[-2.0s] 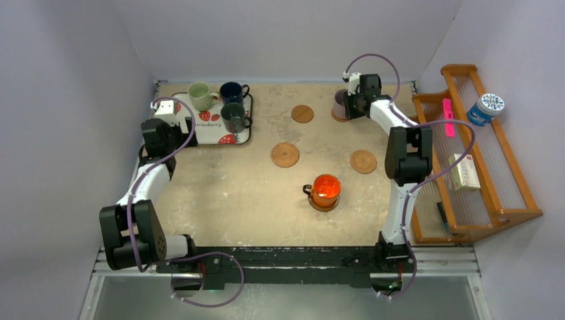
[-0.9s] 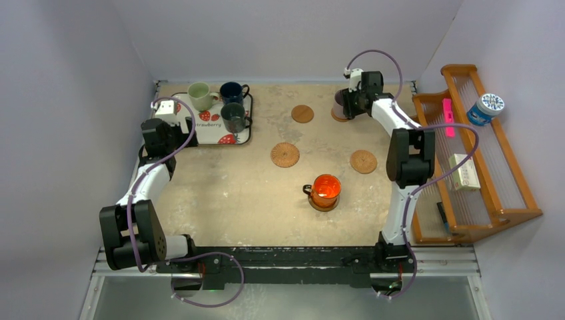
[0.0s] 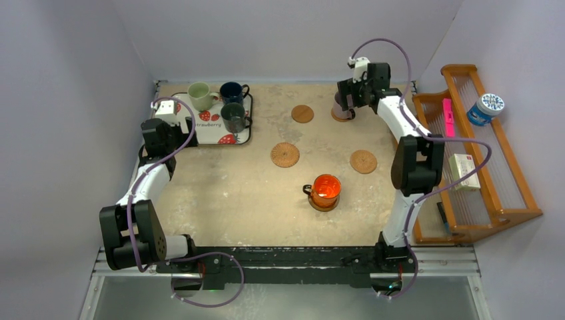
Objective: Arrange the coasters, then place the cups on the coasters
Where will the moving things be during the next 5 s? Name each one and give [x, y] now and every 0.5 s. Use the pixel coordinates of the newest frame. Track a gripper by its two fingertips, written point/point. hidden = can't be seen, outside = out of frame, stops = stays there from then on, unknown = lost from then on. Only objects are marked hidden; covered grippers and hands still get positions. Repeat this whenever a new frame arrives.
robot's left gripper: [169, 133]/[195, 132] [169, 133]/[195, 132] [169, 133]/[195, 132] [164, 130]/[191, 129] [170, 115]/[196, 117] [206, 99]/[230, 107] [223, 101]/[244, 109] [226, 106]/[247, 115] [224, 106]/[245, 114] stops
robot's right gripper: [341, 103]/[363, 96] [344, 101]/[367, 92] [345, 116]/[367, 105] [343, 130]/[364, 117] [343, 130]/[363, 116] [342, 131]/[362, 117] stops

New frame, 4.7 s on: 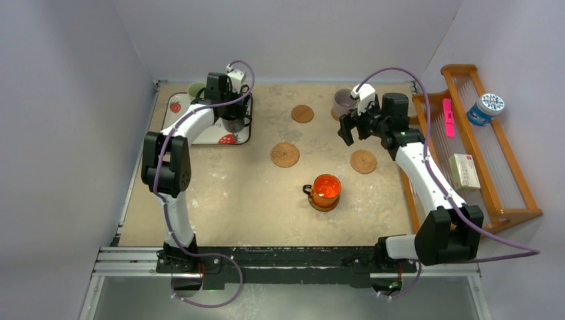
robot's left gripper: [223, 103]/[245, 112] [222, 104]/[244, 112] [222, 103]/[244, 112] [213, 95]/[237, 102] [207, 100]/[229, 104] [197, 117]/[220, 121] [171, 140]/[196, 141] [169, 147]/[194, 148] stops
robot's right gripper: [338, 132]/[359, 118] [338, 132]/[359, 118] [336, 134]/[356, 119] [296, 120]/[310, 101] [258, 126]/[267, 105] [244, 122]/[254, 103] [240, 125]/[248, 109] [240, 124]/[245, 114] [241, 121]/[243, 116] stops

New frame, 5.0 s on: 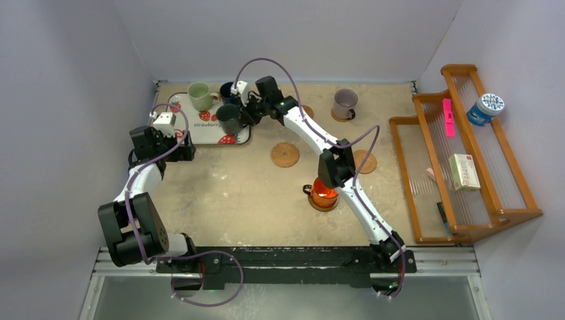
dark grey-green mug: [230, 118] [228, 114] [229, 111] [246, 91] [275, 80] [294, 86] [301, 95] [301, 95] [301, 97] [301, 100] [301, 102]
robot's right gripper: [239, 122]/[240, 120] [237, 117]/[238, 114] [239, 114]/[240, 111] [255, 96]/[257, 93] [284, 86]/[286, 83] [302, 87]/[304, 85] [309, 101]/[311, 99] [309, 99]/[311, 97] [308, 102]/[310, 100] [308, 104]/[310, 102] [309, 109]/[311, 107]

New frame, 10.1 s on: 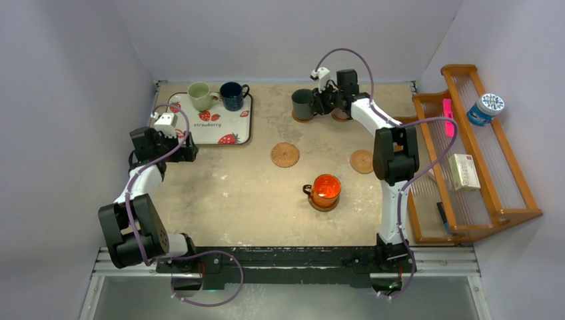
robot's left gripper: [174, 147]/[198, 149] [174, 147]/[198, 149] [174, 147]/[198, 148] [174, 147]/[198, 148] [174, 147]/[198, 148] [174, 147]/[198, 148] [174, 147]/[198, 148] [174, 147]/[198, 148] [173, 147]/[197, 148] [167, 134]/[191, 135] [176, 102]/[201, 107]
robot's right gripper: [311, 109]/[313, 107] [311, 110]/[314, 108] [309, 109]/[311, 107] [308, 108]/[311, 106] [309, 111]/[311, 109] [309, 113]/[313, 109] [306, 115]/[316, 105] [306, 108]/[321, 94] [315, 118]/[331, 102] [326, 139]/[344, 121] [330, 150]/[348, 131]

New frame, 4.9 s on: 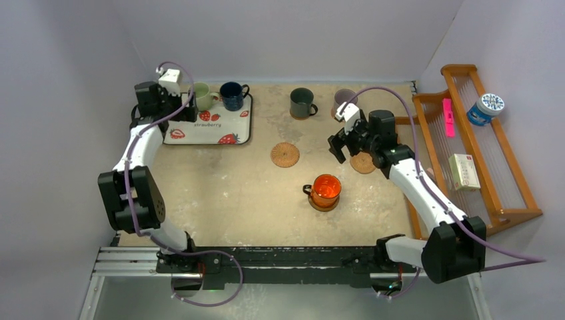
light green mug: [201, 96] [201, 96] [201, 96] [201, 97] [202, 99] [204, 103] [208, 113] [213, 125] [228, 148] [239, 169] [240, 168]
robot's left gripper: [173, 106]/[198, 110] [184, 89]/[207, 95] [199, 87]/[220, 96] [200, 95]/[220, 103] [204, 96]/[217, 102] [211, 101]/[214, 102] [215, 109]/[217, 110] [216, 120]/[218, 121] [234, 147]/[235, 148] [245, 170]/[246, 172] [241, 158]/[251, 180]
robot's right gripper: [329, 149]/[348, 131] [330, 158]/[347, 138] [330, 160]/[344, 138] [329, 163]/[343, 140] [329, 165]/[343, 142] [329, 165]/[343, 142] [329, 166]/[342, 143] [325, 161]/[337, 138] [313, 153]/[322, 128] [293, 162]/[297, 137] [291, 164]/[295, 139]

